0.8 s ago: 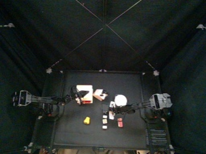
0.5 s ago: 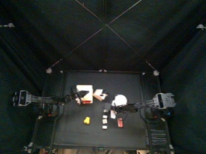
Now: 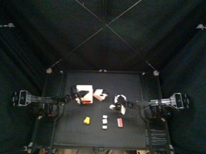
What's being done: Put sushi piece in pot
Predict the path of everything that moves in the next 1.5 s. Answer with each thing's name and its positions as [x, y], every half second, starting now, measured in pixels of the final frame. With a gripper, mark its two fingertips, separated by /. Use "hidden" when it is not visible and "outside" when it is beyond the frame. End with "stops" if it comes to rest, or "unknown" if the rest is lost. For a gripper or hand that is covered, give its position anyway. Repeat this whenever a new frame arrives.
white sushi piece: [112, 107] [116, 103] [118, 102] [119, 102]
robot's right gripper: [112, 109]/[113, 105] [118, 103]/[119, 100] [118, 102]/[120, 99] [118, 103]/[120, 99]

